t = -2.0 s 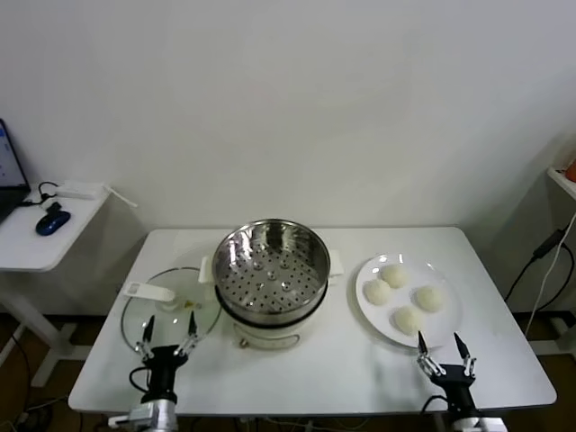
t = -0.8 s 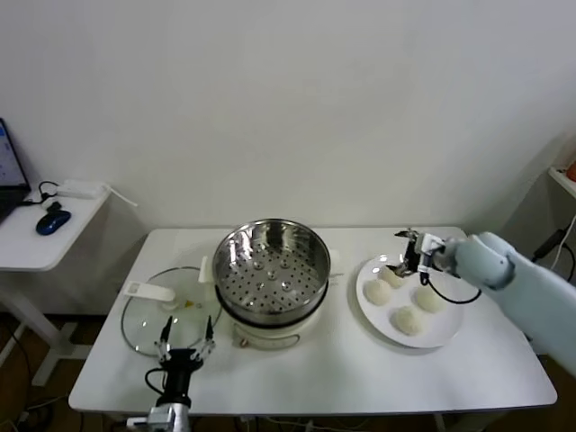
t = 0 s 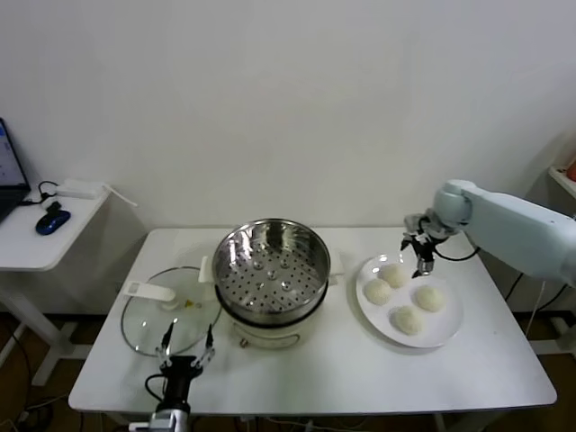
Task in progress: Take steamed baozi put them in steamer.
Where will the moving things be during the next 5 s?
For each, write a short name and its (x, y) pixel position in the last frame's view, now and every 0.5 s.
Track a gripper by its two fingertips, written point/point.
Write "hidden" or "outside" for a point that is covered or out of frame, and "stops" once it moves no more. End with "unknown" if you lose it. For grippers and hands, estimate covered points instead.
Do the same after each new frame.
white baozi: (393, 275) (392, 275) (391, 274) (390, 272) (374, 240) (337, 226) (290, 231) (273, 247) (268, 252) stops
robot's left gripper: (173, 319)/(210, 320) (175, 322)/(212, 324) (177, 322)/(214, 325) (177, 322)/(214, 325) (178, 322)/(215, 325) (181, 322)/(218, 325) (177, 322)/(214, 324) (178, 323)/(215, 325) (179, 323)/(216, 326) (179, 324)/(216, 328) (182, 326)/(220, 329)
robot's right gripper: (403, 251)/(414, 279) (396, 258)/(405, 284) (393, 259)/(401, 285) (393, 258)/(399, 278) (374, 220)/(385, 240) (314, 208)/(336, 225) (276, 226)/(302, 235) (261, 244)/(286, 250) (254, 241)/(286, 250) (297, 211)/(326, 228) (374, 233)/(389, 263)

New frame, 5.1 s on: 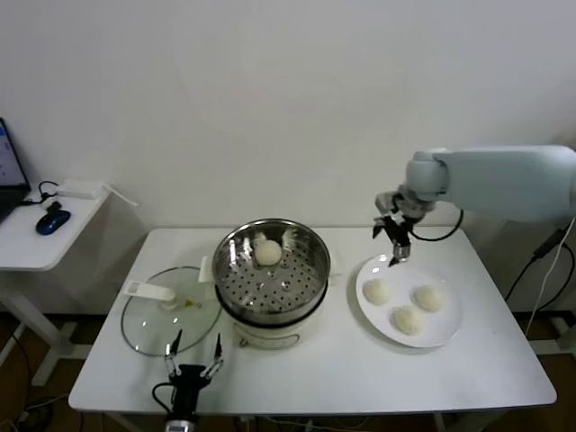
white baozi: (377, 292) (377, 292) (377, 292) (379, 287) (382, 279) (346, 250) (285, 234) (271, 248) (258, 261) (244, 274) (244, 274)
robot's right gripper: (381, 242)/(394, 272) (386, 267)/(396, 296) (380, 274)/(387, 302) (381, 278)/(386, 300) (385, 264)/(389, 286) (354, 227)/(357, 251) (286, 222)/(288, 247) (253, 242)/(255, 265) (247, 260)/(249, 282) (266, 240)/(271, 270) (360, 240)/(373, 271)

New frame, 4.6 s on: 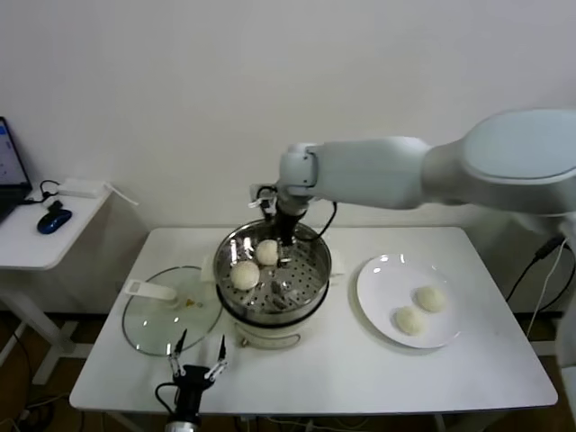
white baozi: (409, 320) (409, 320) (409, 320) (409, 320) (409, 320) (404, 298) (369, 271) (318, 263) (281, 282) (272, 294) (271, 295)
robot's right gripper: (278, 234)/(285, 265) (377, 247)/(390, 278) (412, 281)/(425, 313) (413, 299)/(425, 330) (410, 306)/(420, 334) (406, 294)/(418, 318) (371, 247)/(392, 271) (301, 246)/(331, 261) (268, 277)/(297, 283) (256, 287)/(290, 293) (309, 238)/(343, 252)

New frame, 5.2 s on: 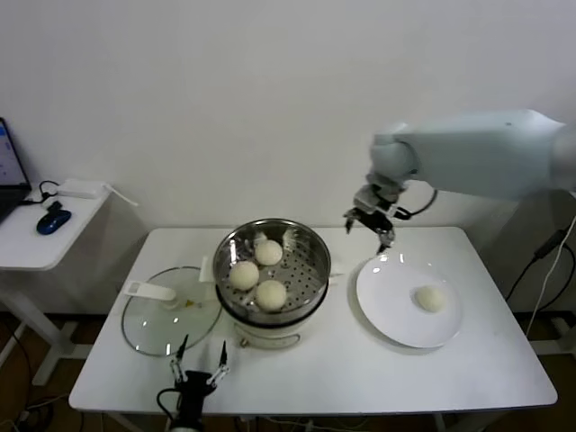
white baozi: (430, 299) (430, 299) (430, 299) (429, 297) (419, 275) (380, 248) (320, 245) (302, 263) (299, 269) stops
robot's right gripper: (349, 231)/(379, 253) (423, 256)/(441, 285) (436, 277)/(449, 306) (430, 285)/(439, 310) (426, 269)/(435, 293) (380, 225)/(388, 251) (319, 225)/(325, 252) (302, 249)/(308, 274) (298, 253)/(304, 280) (315, 225)/(320, 256) (334, 207)/(325, 240)

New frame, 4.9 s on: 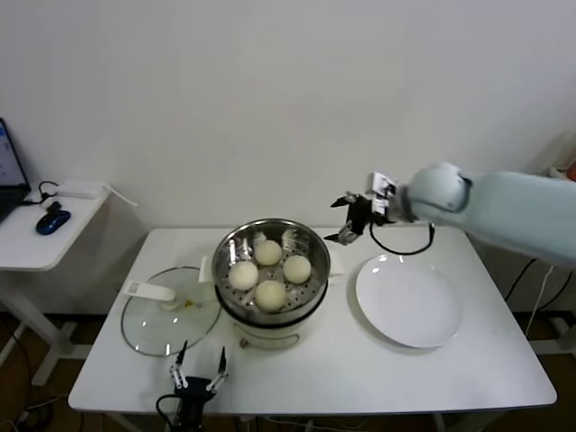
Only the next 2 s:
robot's right gripper: (333, 207)/(327, 240) (329, 201)/(309, 232) (360, 235)/(330, 255) (390, 327)/(357, 338) (396, 349)/(362, 357)

